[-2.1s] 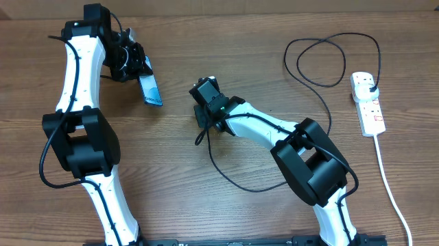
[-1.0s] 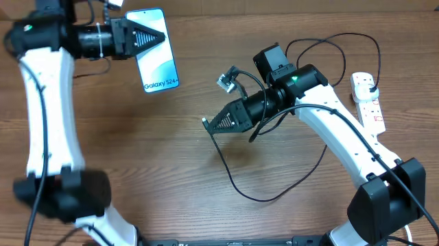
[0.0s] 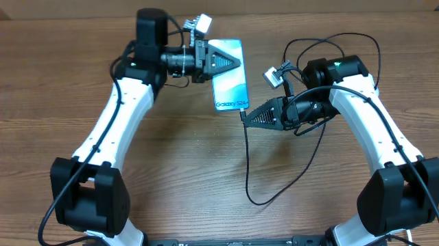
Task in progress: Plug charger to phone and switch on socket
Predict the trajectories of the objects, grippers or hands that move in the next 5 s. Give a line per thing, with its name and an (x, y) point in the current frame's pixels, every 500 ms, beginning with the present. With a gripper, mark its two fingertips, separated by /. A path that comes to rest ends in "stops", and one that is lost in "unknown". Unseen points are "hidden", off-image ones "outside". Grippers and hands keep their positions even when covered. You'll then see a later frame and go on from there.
Galaxy S24+ smartphone: (228, 74) (235, 68) (238, 65) (240, 65) (239, 64) (240, 64) (240, 65) (240, 66) (240, 67) (239, 67) (236, 66)
robot's left gripper: (236, 62)/(236, 61) (243, 55)/(243, 55) (246, 49)/(246, 49) (249, 50)/(249, 50) (249, 52)/(249, 51) (250, 50)/(250, 50) (251, 52)/(251, 52) (251, 53)/(251, 53) stops

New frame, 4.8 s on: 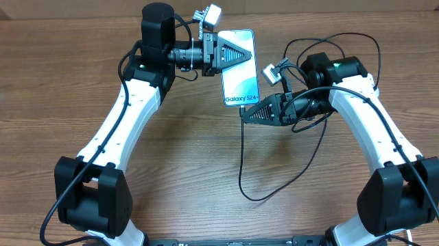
Galaxy S24+ smartphone: (239, 68) (233, 63) (234, 63) (244, 76) (243, 76) (253, 89) (257, 104) (256, 114) (248, 119) (242, 121) (242, 121)
black charging cable: (307, 109) (307, 108) (307, 108) (308, 111) (307, 111) (315, 116) (319, 119) stops
robot's left gripper: (249, 55)/(249, 55) (244, 51)/(244, 51) (241, 46)/(241, 45) (255, 64)/(255, 64) (253, 64)/(257, 61) (206, 44)/(214, 33) stops
robot's right gripper: (245, 119)/(245, 119) (241, 110)/(241, 110) (240, 103)/(240, 103) (242, 95)/(240, 97) (240, 96)/(240, 96) (255, 102)/(255, 102) (256, 118)/(256, 118) (255, 129)/(255, 129) (243, 130)/(244, 131) (241, 131)/(249, 132) (239, 128)/(254, 131)

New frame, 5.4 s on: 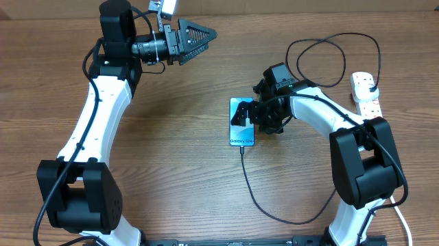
robot's right gripper: (235, 124)/(260, 128) (252, 102)/(279, 105) (299, 77)/(299, 77) (397, 81)/(427, 105) (395, 97)/(419, 122) (379, 103)/(401, 125) (378, 102)/(401, 125) (379, 103)/(401, 126) (376, 103)/(397, 127) (373, 105)/(395, 128) (377, 110)/(402, 132)

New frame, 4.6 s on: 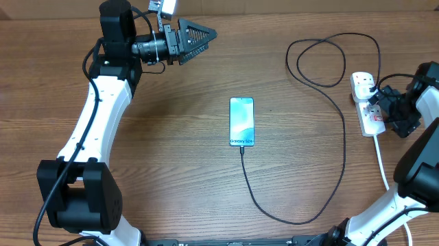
robot's left gripper: (206, 44)/(214, 33) (206, 44)/(214, 33) (206, 44)/(214, 33) (206, 44)/(214, 33) (191, 38)/(223, 43) (153, 124)/(181, 117) (146, 145)/(171, 137) (138, 154)/(164, 145) (109, 147)/(146, 144) stops
robot's right gripper: (370, 106)/(392, 128) (379, 107)/(404, 130) (381, 99)/(405, 122) stops

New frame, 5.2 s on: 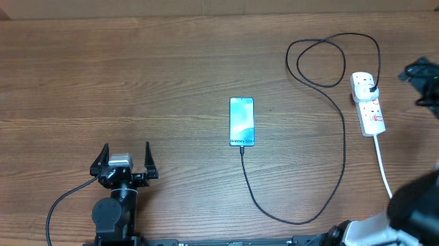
robot's right gripper: (409, 75)/(435, 102) (346, 55)/(381, 72) (332, 79)/(367, 93) (306, 133)/(333, 144) (303, 141)/(330, 149) (302, 151)/(330, 156) (293, 151)/(324, 138) (292, 150)/(326, 134) (303, 143)/(340, 133) stops

